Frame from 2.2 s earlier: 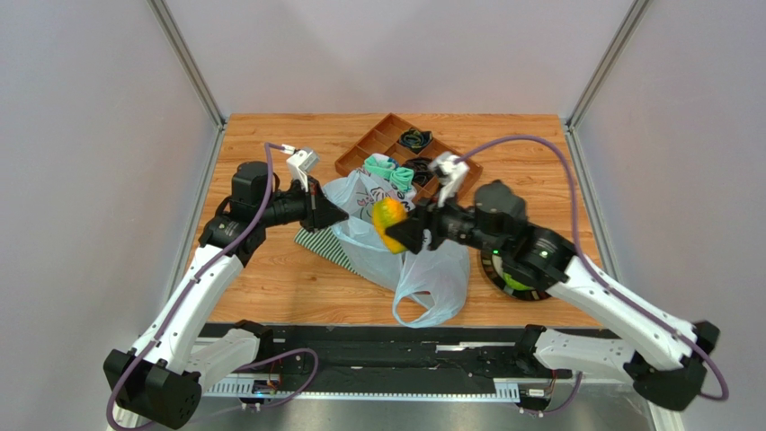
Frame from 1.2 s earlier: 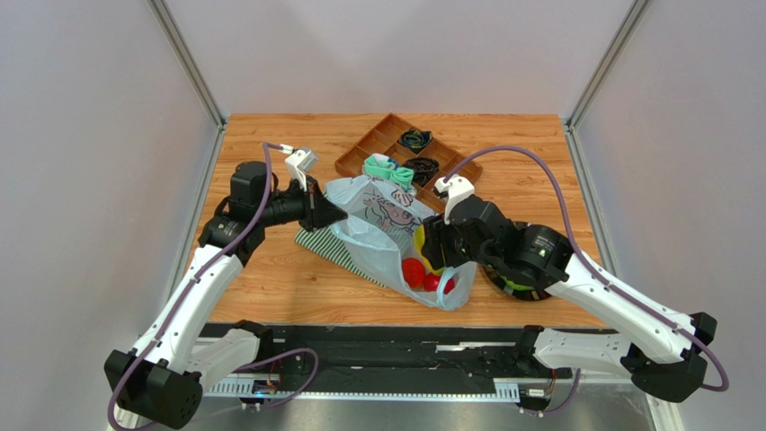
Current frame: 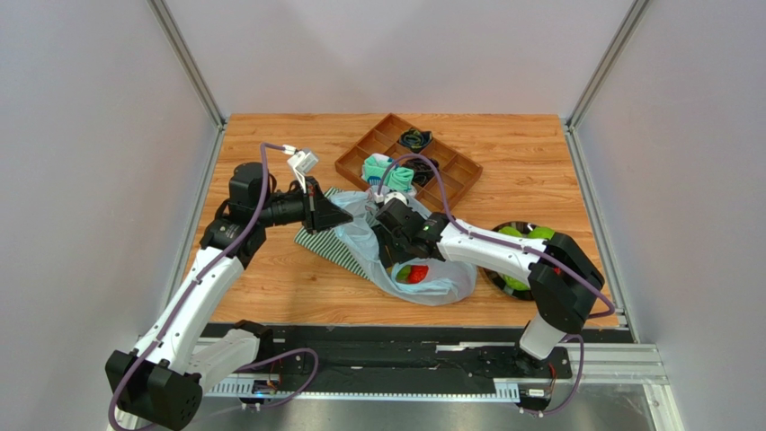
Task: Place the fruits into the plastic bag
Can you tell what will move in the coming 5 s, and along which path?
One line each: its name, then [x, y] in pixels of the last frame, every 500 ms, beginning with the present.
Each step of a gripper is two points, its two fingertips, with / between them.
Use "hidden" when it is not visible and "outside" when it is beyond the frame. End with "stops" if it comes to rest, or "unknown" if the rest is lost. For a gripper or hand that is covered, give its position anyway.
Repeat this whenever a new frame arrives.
green starfruit: [511, 244] [511, 244] hidden hidden [511, 244] [512, 246] [513, 248] [513, 248] [510, 247] [503, 243] [474, 207]
robot's right gripper: [384, 260]/[406, 251] [381, 260]/[407, 249] [374, 228]/[396, 218] [421, 206]/[445, 199] [485, 227]/[517, 229] [490, 240]/[519, 237] [494, 248]/[521, 240] [500, 244]/[521, 238] [507, 242]/[517, 239] [496, 238]/[506, 235] [478, 207]/[489, 206]

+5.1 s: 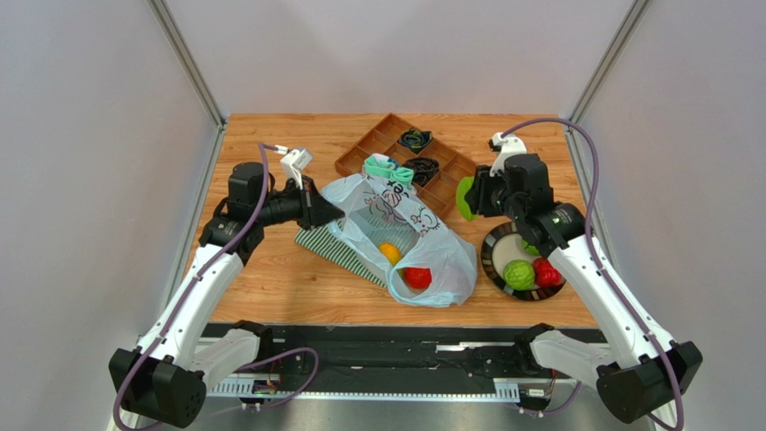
green starfruit: [467, 198] [387, 216] hidden hidden [401, 253] stops
robot's right gripper: [467, 198]/[477, 197] [381, 217]/[390, 212] [395, 232]/[404, 227] [394, 252]/[415, 241] [392, 253]/[416, 240] [398, 225]/[426, 211] [471, 206]/[512, 201] [507, 223]/[543, 236] [529, 230]/[560, 252] [527, 233]/[556, 253] [525, 235]/[550, 251]

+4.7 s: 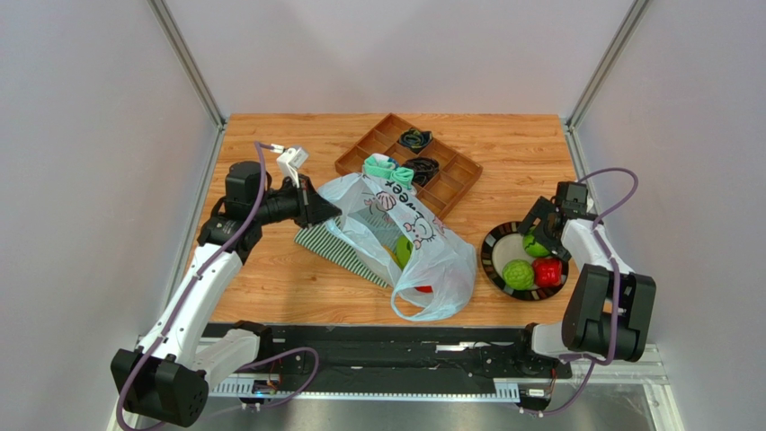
small striped watermelon: [539, 241] [540, 227] [529, 214] [425, 216] [357, 280] [395, 289] [423, 272] [434, 255] [413, 260] [405, 261] [405, 261]
robot's right gripper: [524, 234]/[553, 253] [525, 232]/[550, 247] [519, 203]/[546, 215] [408, 229]/[425, 214] [346, 301]/[360, 278] [387, 300]/[408, 277] [413, 279]/[439, 257] [420, 257]/[449, 243] [393, 261]/[421, 248] [389, 267]/[420, 255] [389, 267]/[421, 253]

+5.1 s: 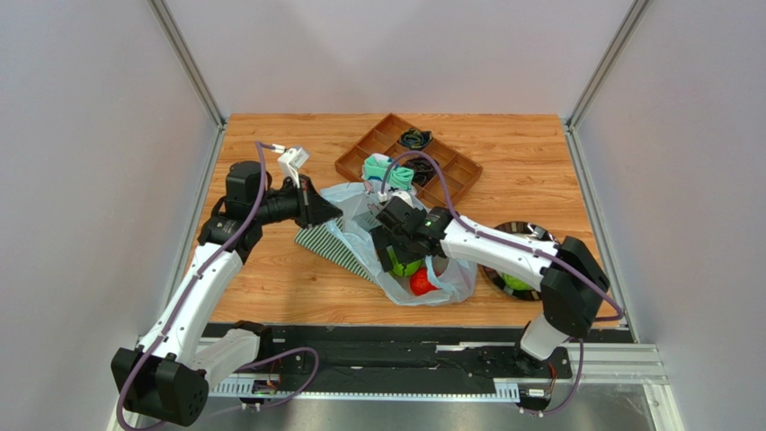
red bell pepper: hidden hidden [546, 273] [546, 273] [546, 273] [546, 273] [545, 271] [541, 264] stops
robot's right gripper: [388, 264]/[421, 250] [356, 264]/[380, 243] [406, 212]/[435, 197] [518, 233]/[554, 253] [550, 250]/[580, 278] [541, 257]/[567, 286] [543, 255]/[560, 275] [552, 247]/[562, 258] [542, 232]/[567, 257] [530, 251]/[556, 276] [533, 250]/[552, 270]

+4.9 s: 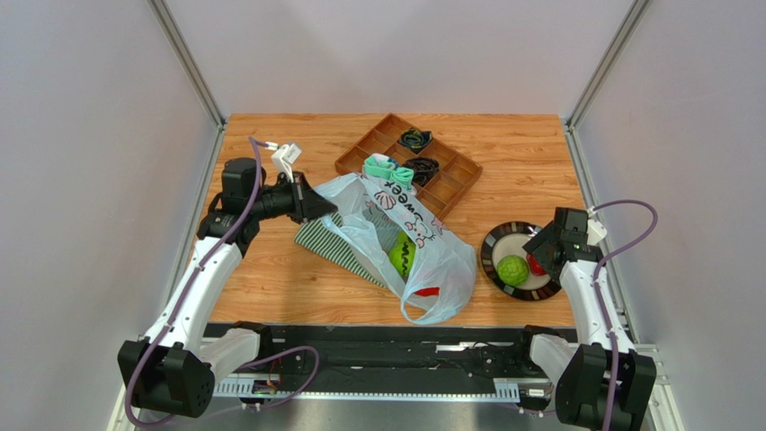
red bell pepper: [540, 263] [531, 239] [456, 205] [361, 238] [405, 264] hidden hidden hidden [433, 257] stops
robot's right gripper: [532, 251]/[551, 271] [531, 228]/[550, 247] [449, 208]/[468, 206] [350, 257]/[368, 239] [401, 267]/[423, 250] [430, 253]/[456, 241] [425, 258]/[449, 248] [416, 261]/[447, 248] [394, 245]/[420, 230] [463, 201]/[490, 206] [504, 243]/[535, 262]

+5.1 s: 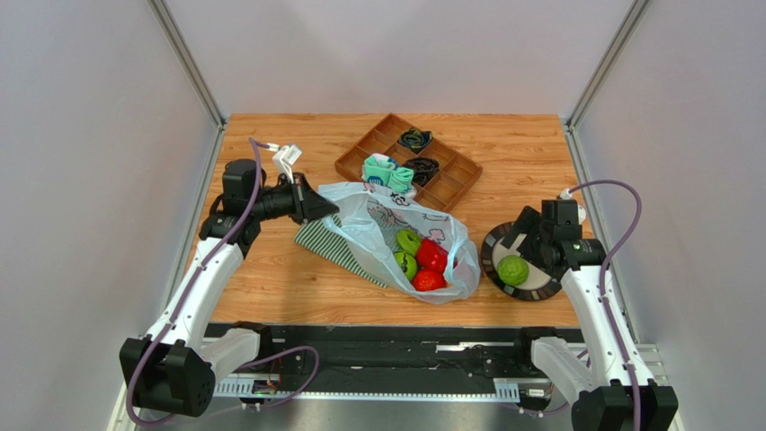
bumpy green round fruit: [512, 270] [512, 270] [511, 269] [498, 223] [424, 213] [420, 240] [412, 248] [405, 244] [408, 241] stops
robot's left gripper: [338, 208]/[338, 208] [338, 208]/[338, 208] [338, 208]/[338, 208] [338, 208]/[338, 208] [338, 208]/[338, 208] [338, 208]/[338, 208] [338, 208]/[338, 208] [338, 208]/[338, 208] [336, 208]/[336, 208] [336, 208]/[336, 208] [340, 183]/[340, 183]
robot's right gripper: [505, 243]/[536, 263] [502, 258]/[532, 277] [504, 261]/[523, 274] [499, 223]/[519, 235] [397, 211]/[418, 201] [410, 241]/[435, 233] [402, 253]/[430, 243] [382, 247]/[415, 232] [422, 239]/[454, 229] [431, 268]/[457, 260] [463, 191]/[463, 191]

